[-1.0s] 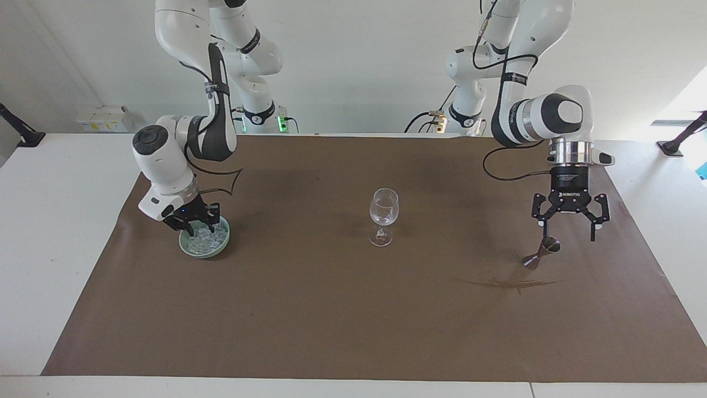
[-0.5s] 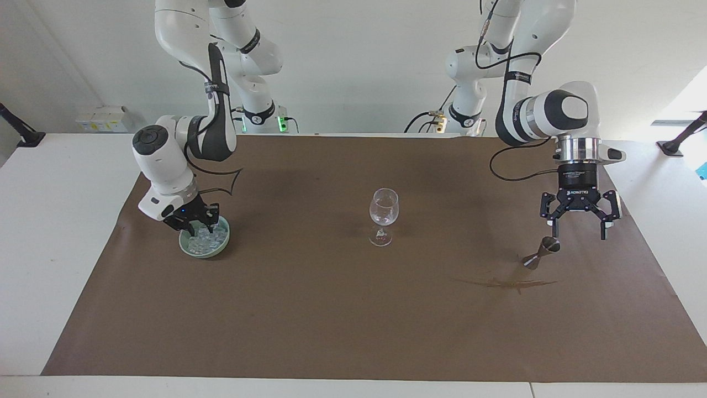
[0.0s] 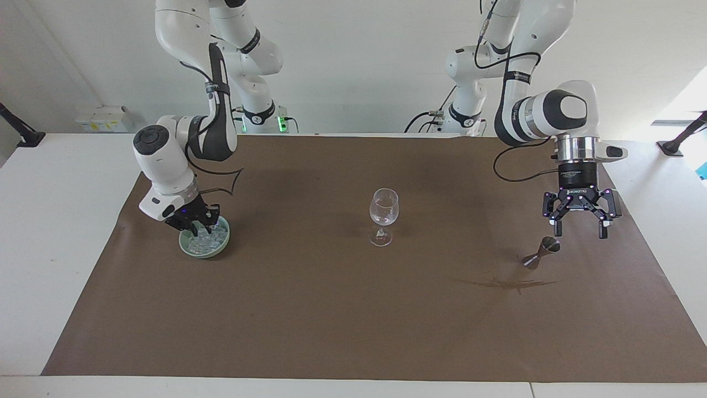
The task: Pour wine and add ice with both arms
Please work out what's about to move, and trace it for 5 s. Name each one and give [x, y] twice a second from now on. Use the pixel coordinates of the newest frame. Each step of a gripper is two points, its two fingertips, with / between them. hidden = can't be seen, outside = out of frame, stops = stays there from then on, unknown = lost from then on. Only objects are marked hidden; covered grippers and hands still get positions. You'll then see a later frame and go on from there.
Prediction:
clear ice cube: [203, 230] [199, 228] [191, 225] [200, 204] [235, 175] [282, 168] [329, 169] [363, 181] [376, 185] [382, 190] [386, 193]
robot's left gripper: [606, 238]/[563, 237] [607, 236]/[565, 235] [603, 236]/[562, 235] [594, 235]/[557, 234] [605, 235]/[574, 233] [618, 237]/[596, 235] [615, 242]/[604, 239] [590, 238]/[594, 235] [572, 229]/[587, 224] [563, 214]/[589, 207] [540, 188]/[574, 184]
robot's right gripper: [196, 234]/[209, 232] [197, 235]/[205, 233] [187, 227]/[195, 226] [197, 204]/[206, 204] [232, 174]/[240, 175] [281, 167]/[289, 168] [327, 168]/[335, 168] [364, 182]/[372, 182] [376, 184]/[384, 184] [381, 193]/[388, 192] [386, 192]/[394, 191]

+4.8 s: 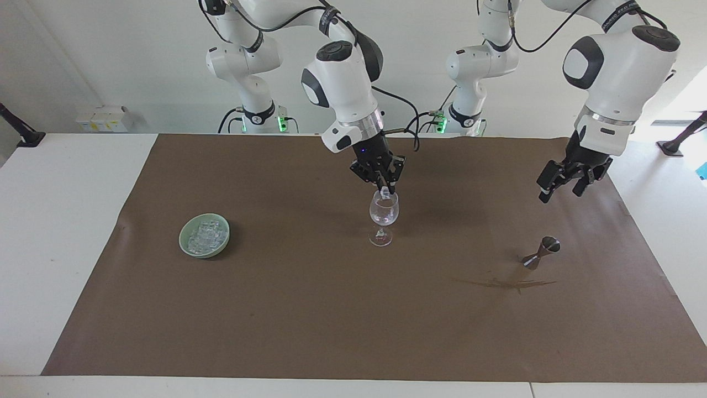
clear ice cube: [386, 192] [387, 193] [385, 198] [384, 210] stops
robot's left gripper: [546, 200]/[577, 194] [540, 166]/[576, 164] [551, 152]/[588, 150] [561, 153]/[598, 151] stops
robot's right gripper: [384, 193]/[391, 192] [385, 193]/[393, 193] [383, 195]/[394, 195] [379, 194]/[400, 194] [348, 196]/[383, 197] [281, 180]/[317, 186] [247, 161]/[282, 170] [195, 150]/[232, 159] [168, 142]/[207, 147] [160, 137]/[200, 139] [163, 138]/[202, 140]

